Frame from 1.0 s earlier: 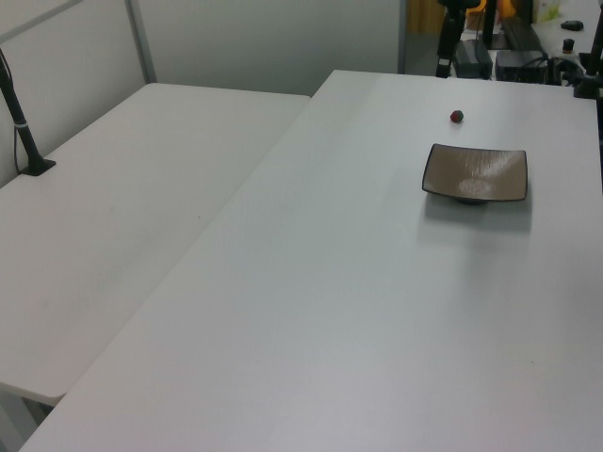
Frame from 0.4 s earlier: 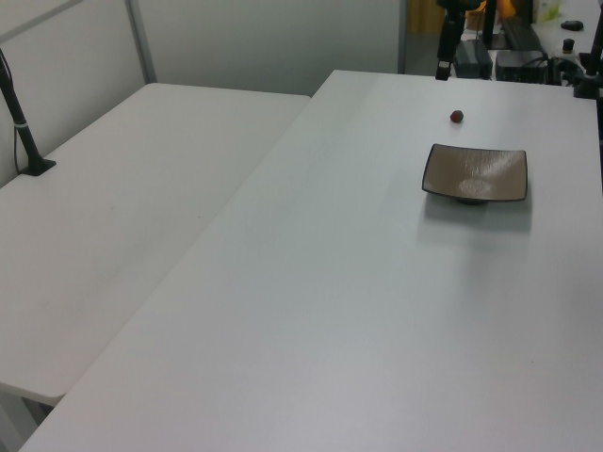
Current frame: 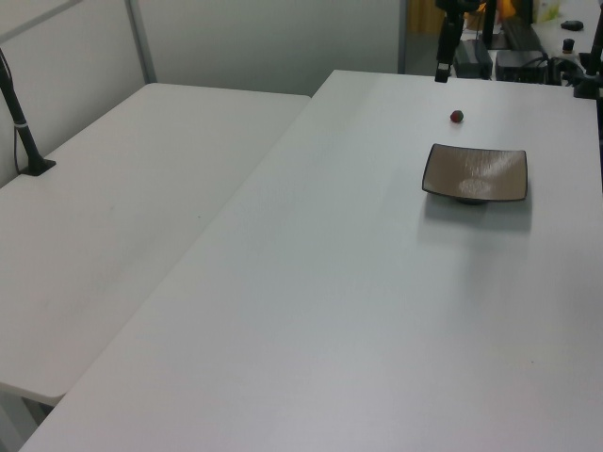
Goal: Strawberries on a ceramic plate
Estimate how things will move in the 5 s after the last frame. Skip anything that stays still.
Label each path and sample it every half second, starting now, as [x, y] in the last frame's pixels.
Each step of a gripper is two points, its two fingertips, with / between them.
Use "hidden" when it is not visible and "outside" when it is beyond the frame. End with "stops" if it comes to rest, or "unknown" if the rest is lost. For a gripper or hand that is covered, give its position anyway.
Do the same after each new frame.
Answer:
small red strawberry: [457, 117] [457, 117] [457, 117] [457, 117] [457, 117] [457, 117] [457, 117] [457, 117] [457, 117] [457, 117] [456, 98]
gripper: [447, 66]/[441, 82] [447, 68]/[442, 85] [447, 69]/[442, 86] [449, 72]/[442, 88] [451, 47]/[439, 62] [457, 53]/[446, 68] [454, 84]/[444, 100] [455, 102]/[445, 118] [458, 109]/[451, 124] [457, 116]/[455, 122] [456, 98]/[454, 104]

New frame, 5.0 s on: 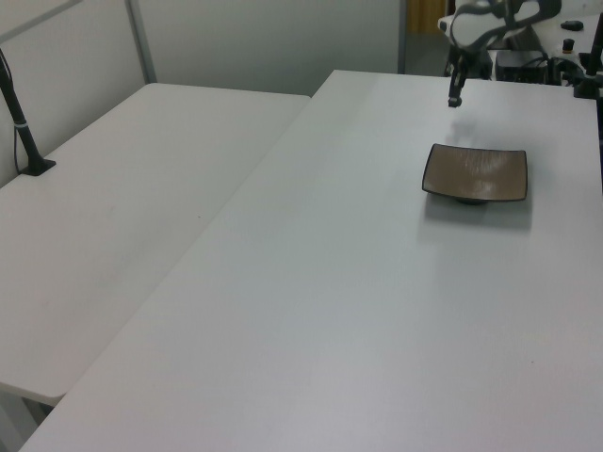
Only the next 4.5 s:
small red strawberry: [456, 100] [460, 74] [469, 76] [481, 111] [481, 155] [478, 176] stops
gripper: [455, 100]/[453, 106] [459, 74]/[458, 79] [467, 78]/[468, 82] [479, 112]/[480, 117] [482, 159]/[482, 165] [476, 176]/[475, 183] [462, 144]/[457, 162] [462, 74]/[454, 91] [453, 73]/[447, 92] [442, 76]/[436, 92]

